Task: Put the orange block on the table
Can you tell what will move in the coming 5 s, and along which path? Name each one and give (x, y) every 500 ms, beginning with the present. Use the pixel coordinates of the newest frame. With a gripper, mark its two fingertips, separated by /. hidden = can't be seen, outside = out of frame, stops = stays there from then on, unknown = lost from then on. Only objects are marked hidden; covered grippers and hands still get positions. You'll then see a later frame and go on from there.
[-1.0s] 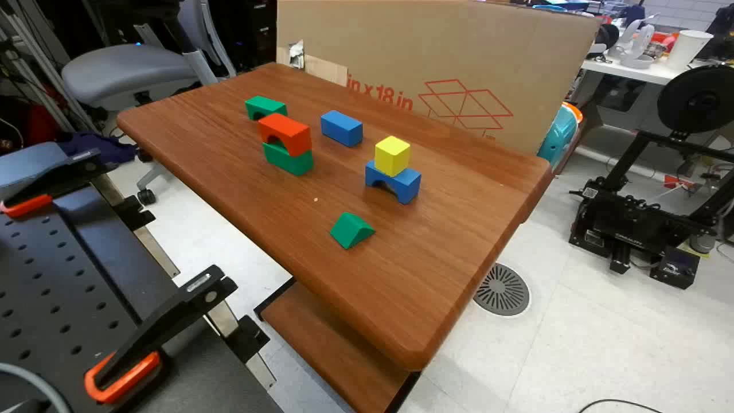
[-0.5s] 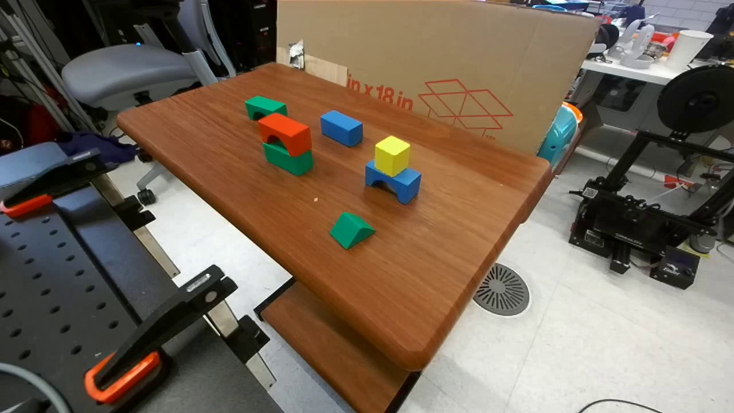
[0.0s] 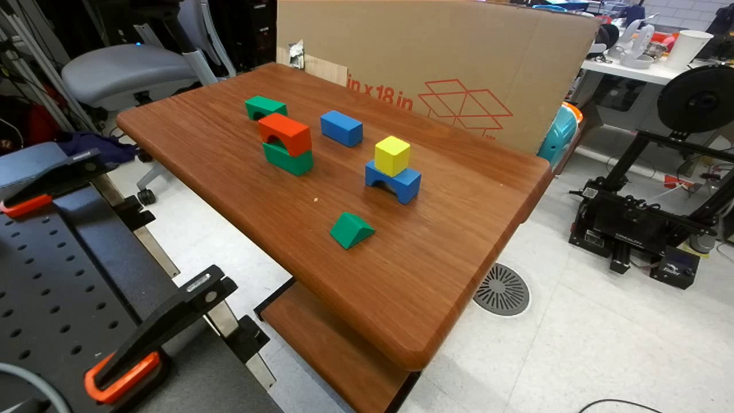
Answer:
gripper: outside outside outside outside outside outside (220, 50)/(170, 36) (263, 94)/(208, 81) (282, 117)/(229, 103) (291, 134)/(241, 121) (301, 142)/(252, 128)

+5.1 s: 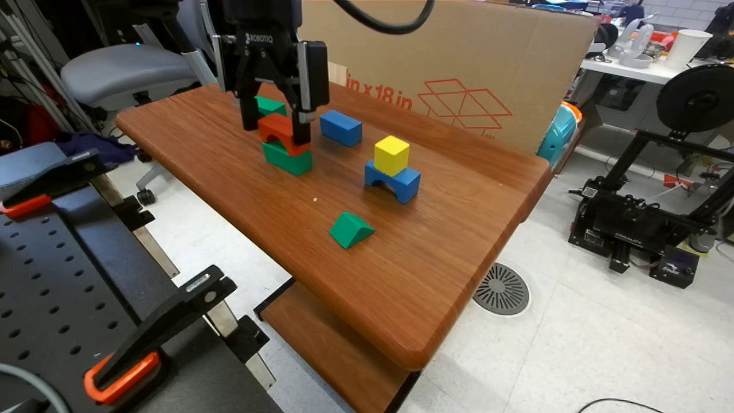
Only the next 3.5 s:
orange arch block: (284, 134) (282, 131) (258, 117) (217, 118) (209, 130) (217, 140) stops
gripper: (300, 145)/(254, 131) (294, 144)/(258, 134) (269, 126)/(233, 118) (229, 126)/(194, 119) (217, 139)/(184, 133) (226, 153)/(195, 146) (232, 142)/(189, 133) (182, 77)/(134, 63)

